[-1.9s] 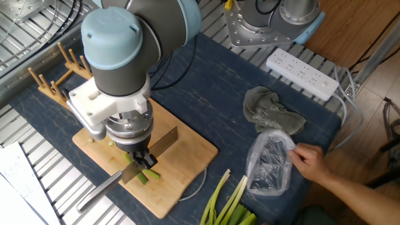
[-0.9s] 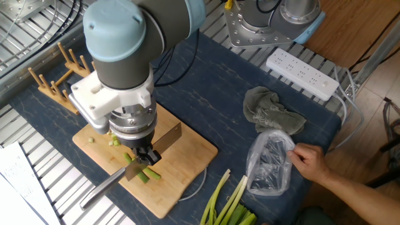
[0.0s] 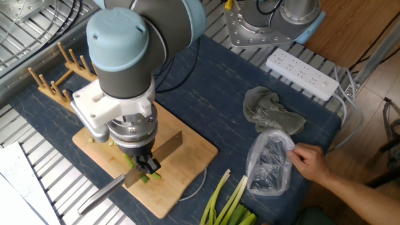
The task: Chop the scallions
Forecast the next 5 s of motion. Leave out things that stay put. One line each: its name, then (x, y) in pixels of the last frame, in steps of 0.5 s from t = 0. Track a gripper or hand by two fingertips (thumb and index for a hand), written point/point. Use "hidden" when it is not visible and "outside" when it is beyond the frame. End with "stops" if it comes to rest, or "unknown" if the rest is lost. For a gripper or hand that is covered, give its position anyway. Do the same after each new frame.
steel cleaver: (136, 171) (135, 173) (135, 174) (135, 174) (134, 173) (134, 172) (134, 172) (137, 171) (144, 171) (145, 174) (145, 177)
gripper: (142, 166)/(142, 166) (141, 168)/(140, 168) (140, 170)/(140, 170) (139, 172)/(138, 171) (141, 168)/(140, 167) (142, 165)/(142, 164) (140, 171)/(140, 170) (142, 162)/(142, 162) (155, 163)/(154, 163) (155, 171)/(155, 170) (153, 169)/(152, 169)

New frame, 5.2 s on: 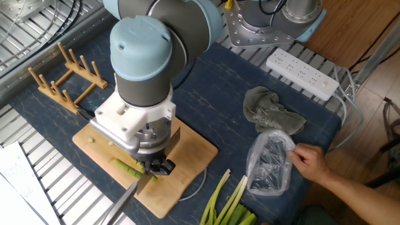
steel cleaver: (145, 178) (144, 180) (144, 182) (144, 178) (139, 168) (131, 158) (122, 147) (116, 139) (111, 136) (107, 133) (104, 133)
hand on the left: outside outside outside outside outside outside outside outside outside (103, 126)/(87, 103) (110, 139)/(99, 121)
gripper: (151, 170)/(151, 170) (148, 171)/(147, 171) (148, 177)/(147, 176) (151, 169)/(151, 168) (147, 158)/(147, 157) (137, 147)/(137, 147) (125, 137)/(125, 136) (119, 129)/(119, 129) (114, 127)/(113, 127) (110, 125)/(110, 125) (107, 125)/(107, 125)

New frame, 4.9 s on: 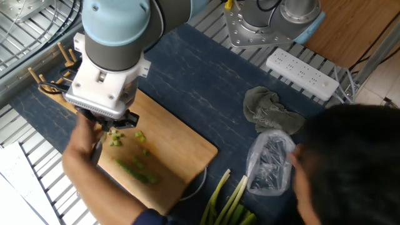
steel cleaver: (105, 133) (102, 132) (98, 132) (91, 134) (84, 136) (86, 139) (90, 141) (97, 143) (98, 138) (87, 103) (71, 79)
small pale scallion slice: hidden (91, 140) (91, 140) (91, 140) (91, 140) (91, 140) (93, 142) hidden (98, 145) stops
hand on the left: (102, 130)/(89, 112) (144, 176)/(136, 156) (297, 202)/(291, 203) (286, 207)/(282, 205) stops
gripper: (108, 125)/(108, 125) (105, 125)/(105, 124) (101, 124)/(101, 124) (93, 127)/(93, 127) (87, 131)/(86, 131) (89, 134)/(89, 134) (91, 136)/(91, 136) (100, 138)/(100, 138) (103, 132)/(102, 132) (90, 95)/(89, 94) (78, 72)/(77, 71)

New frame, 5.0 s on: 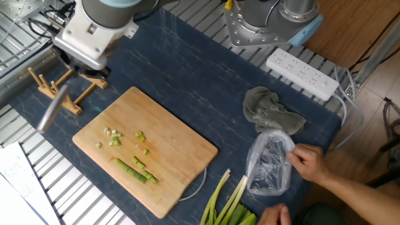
steel cleaver: (71, 79) (70, 78) (73, 82) (77, 85) (76, 85) (71, 82) (66, 78) (64, 79) (62, 85) (61, 90) (62, 92)
hand on the right: (288, 154)/(293, 151) (288, 154)/(293, 151) (288, 154)/(293, 151) (288, 154)/(293, 151) (288, 154)/(294, 151) (289, 154)/(295, 151) (290, 154)/(296, 151) (287, 156)/(292, 151) (281, 157)/(285, 151) (284, 147)/(289, 145) (281, 154)/(287, 151)
gripper: (79, 73)/(79, 72) (77, 72)/(76, 72) (90, 81)/(89, 81) (90, 84)/(90, 83) (85, 74)/(84, 74) (76, 65)/(75, 65) (74, 66)/(74, 66) (74, 73)/(74, 73) (72, 80)/(72, 80) (70, 85)/(69, 85) (72, 89)/(68, 87)

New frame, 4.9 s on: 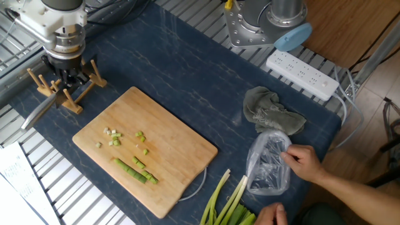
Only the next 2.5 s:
gripper: (70, 87)/(69, 86) (76, 93)/(65, 87) (77, 93)/(65, 86) (77, 93)/(64, 86) (78, 92)/(65, 84) (95, 77)/(81, 70)

